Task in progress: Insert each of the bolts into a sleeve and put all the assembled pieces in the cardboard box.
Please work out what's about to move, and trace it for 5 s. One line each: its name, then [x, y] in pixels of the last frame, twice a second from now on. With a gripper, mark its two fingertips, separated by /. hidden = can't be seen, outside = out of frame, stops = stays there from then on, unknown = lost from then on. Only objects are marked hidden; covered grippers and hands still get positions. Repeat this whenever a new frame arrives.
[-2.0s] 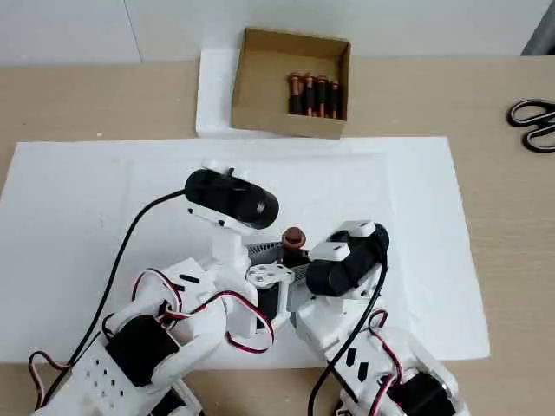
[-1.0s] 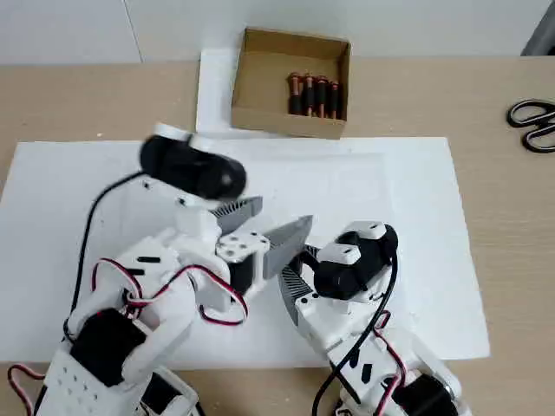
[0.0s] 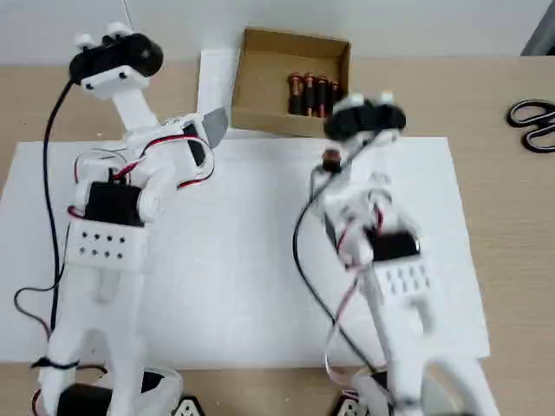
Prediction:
copper bolt with black sleeve: [331, 166] [313, 89] [294, 78] [276, 91] [275, 94] [274, 97] stops
left gripper: [173, 120]/[224, 107] [173, 116]/[224, 103] [174, 117]/[224, 104] [175, 121]/[224, 109] [176, 118]/[222, 108] [180, 104]/[211, 98] [183, 90]/[200, 87] [177, 112]/[188, 111] [134, 142]/[144, 141] [108, 180]/[117, 179] [116, 234]/[123, 234]
right gripper: [317, 172]/[338, 170] [304, 98]/[322, 95] [285, 86]/[303, 82] [268, 97]/[287, 90] [268, 96]/[297, 82] [283, 84]/[310, 71] [298, 72]/[323, 60] [313, 57]/[332, 52] [348, 121]/[361, 120] [375, 197]/[386, 195] [383, 238]/[392, 237]

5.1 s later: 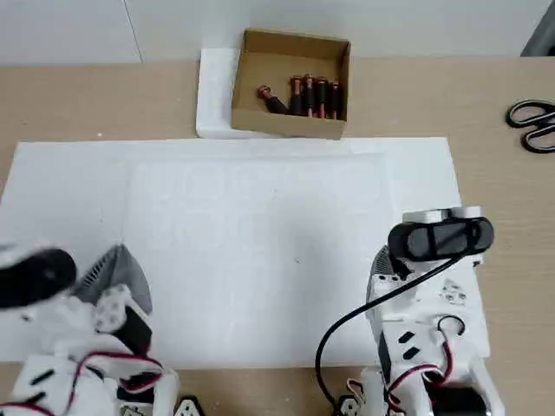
left gripper: [117, 245]/[124, 245] [137, 241]/[144, 241] [153, 240]/[160, 241] [162, 241]/[169, 242] [166, 243]/[173, 244] stops
right gripper: [385, 246]/[394, 245] [375, 257]/[383, 256] [369, 266]/[378, 265] [365, 273]/[373, 272] stops

